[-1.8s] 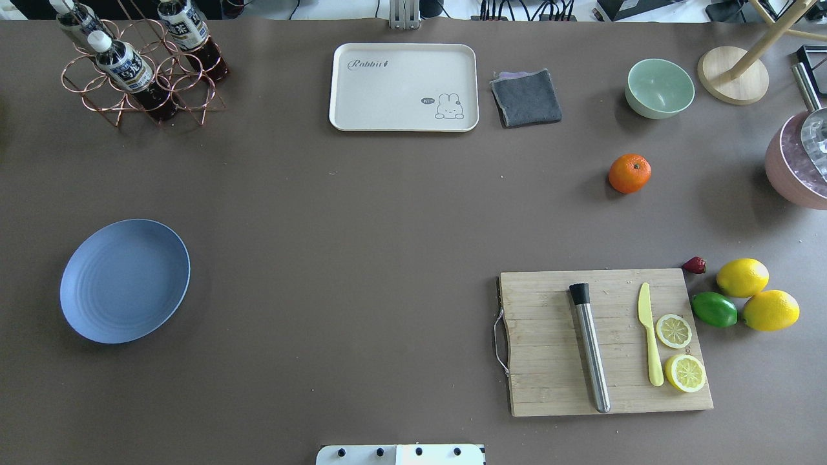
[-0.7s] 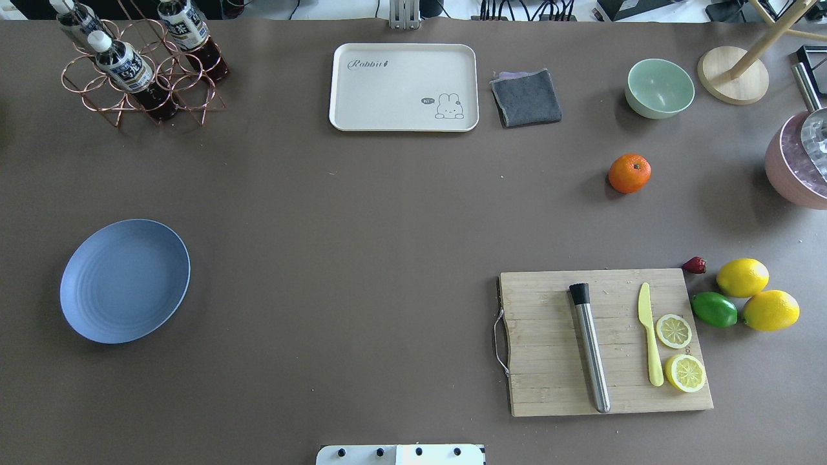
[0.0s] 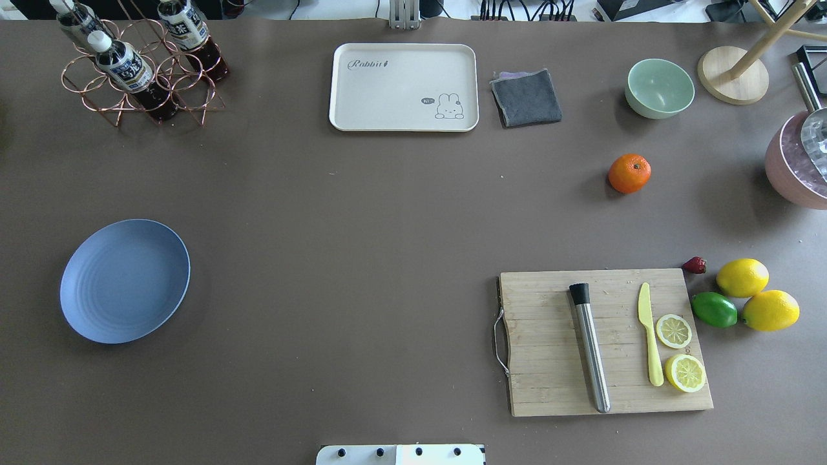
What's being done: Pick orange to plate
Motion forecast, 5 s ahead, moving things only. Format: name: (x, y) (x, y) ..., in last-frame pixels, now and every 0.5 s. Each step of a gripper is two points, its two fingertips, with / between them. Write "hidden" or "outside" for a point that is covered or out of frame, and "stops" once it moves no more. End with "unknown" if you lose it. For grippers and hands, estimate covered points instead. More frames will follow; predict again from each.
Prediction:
blue plate: (125, 280) (125, 280) (125, 280) (125, 280) (125, 280) (122, 288) (183, 272) (263, 247) (335, 231) (378, 239) (394, 237)
robot's left gripper: outside outside (13, 207)/(51, 219) (51, 246)/(84, 255) (54, 264)/(83, 273) (73, 276)/(79, 278) (87, 273)/(89, 274) (169, 233)/(170, 233) (293, 229)/(295, 229) (340, 234)/(342, 233) (333, 219)/(348, 218)
robot's right gripper: outside (814, 182)/outside (750, 183)/(800, 180) (745, 184)/(794, 180) (744, 184)/(794, 180) (744, 184)/(794, 180) (744, 184)/(794, 180) (745, 184)/(794, 180) (745, 185)/(795, 181) (746, 186)/(795, 182) (736, 177)/(785, 174)

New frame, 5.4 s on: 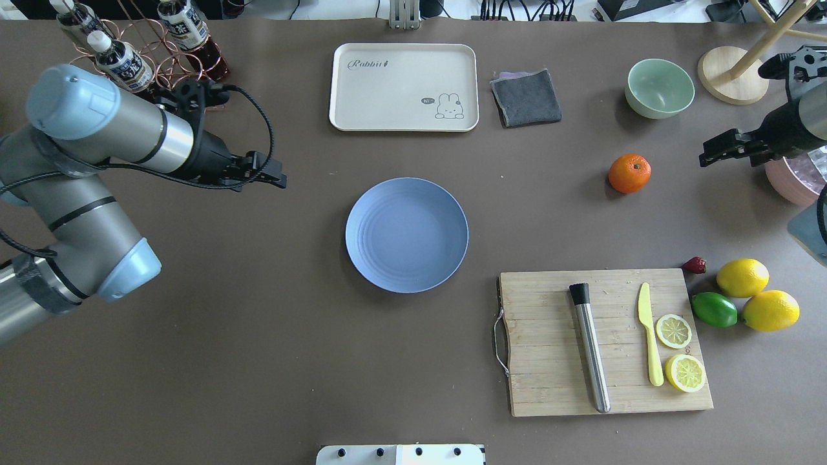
orange: (629, 173) (629, 173) (628, 173) (605, 172) (582, 171) (526, 186) (446, 212) (414, 225) (410, 230) stops
robot's left gripper: (241, 186)/(279, 183) (79, 151)/(118, 155) (22, 146)/(61, 152) (20, 145)/(59, 152) (20, 145)/(58, 152) (20, 146)/(58, 153) (17, 153)/(55, 159) (11, 159)/(50, 165) outside/(13, 165) outside outside
robot's right gripper: (700, 163)/(747, 162) (645, 153)/(690, 154) (616, 160)/(660, 159) (610, 173)/(653, 171) (587, 173)/(621, 175) (478, 171)/(513, 179) (407, 212)/(442, 222) (392, 224)/(432, 235) (395, 195)/(441, 209) (451, 171)/(498, 182) (560, 142)/(610, 146)

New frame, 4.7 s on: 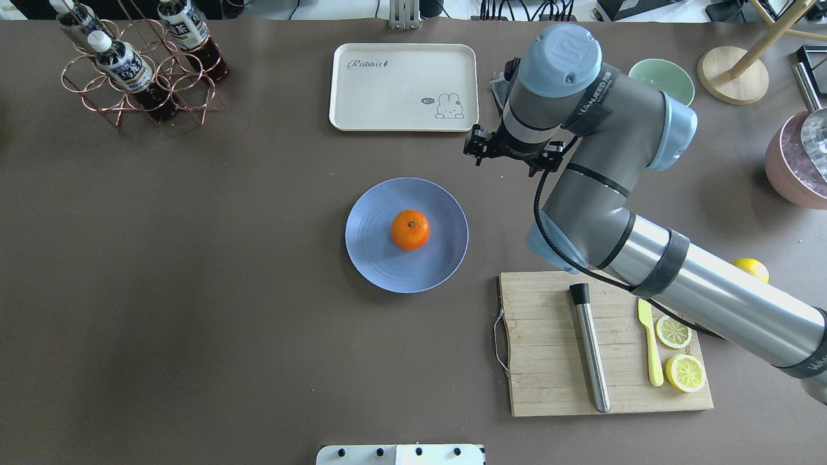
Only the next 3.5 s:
robot's right gripper: (480, 162)/(528, 172) (629, 135)/(680, 134) (811, 143)/outside outside outside stops

